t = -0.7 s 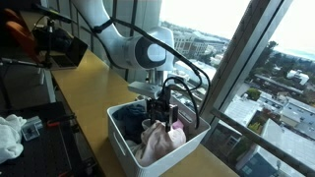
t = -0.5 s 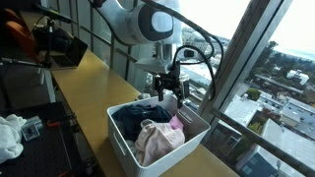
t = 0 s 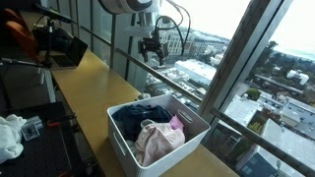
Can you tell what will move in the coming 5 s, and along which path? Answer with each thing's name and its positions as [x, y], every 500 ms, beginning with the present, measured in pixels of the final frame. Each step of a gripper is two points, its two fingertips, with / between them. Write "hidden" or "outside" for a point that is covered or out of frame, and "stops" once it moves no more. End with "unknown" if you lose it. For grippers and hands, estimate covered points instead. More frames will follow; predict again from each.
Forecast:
small white cloth: [143, 98] [143, 98] [143, 98] [143, 98] [143, 97] [144, 97] [157, 80] [168, 76] [169, 98] [170, 113] [169, 113]
gripper: [162, 66]/[148, 63] [141, 70]/[129, 68] [149, 85]/[137, 83] [150, 95]/[139, 92] [146, 104]/[138, 102] [142, 101]/[141, 100] [149, 83]/[149, 83] [179, 72]/[178, 72] [180, 86]/[179, 86] [178, 88]/[168, 85] [157, 85]/[142, 80]

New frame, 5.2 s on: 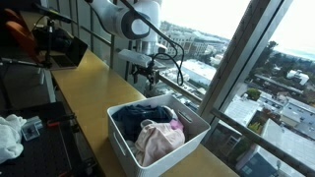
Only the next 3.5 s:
white plastic laundry basket: [156, 138] [156, 138] [156, 138] [156, 138] [156, 138] [151, 133] [146, 128] [141, 123]
small white cloth: [169, 113] [169, 113] [169, 113] [169, 113] [169, 113] [165, 109] [160, 105] [156, 101]
pale pink garment: [158, 142] [158, 142] [158, 142] [158, 142] [158, 142] [154, 136] [148, 129] [143, 122]
gripper: [151, 89]/[136, 84] [141, 100]/[127, 93] [139, 104]/[126, 97] [140, 105]/[127, 99] [145, 108]/[132, 100] [138, 108]/[126, 101] [133, 102]/[120, 95] [129, 95]/[117, 90]

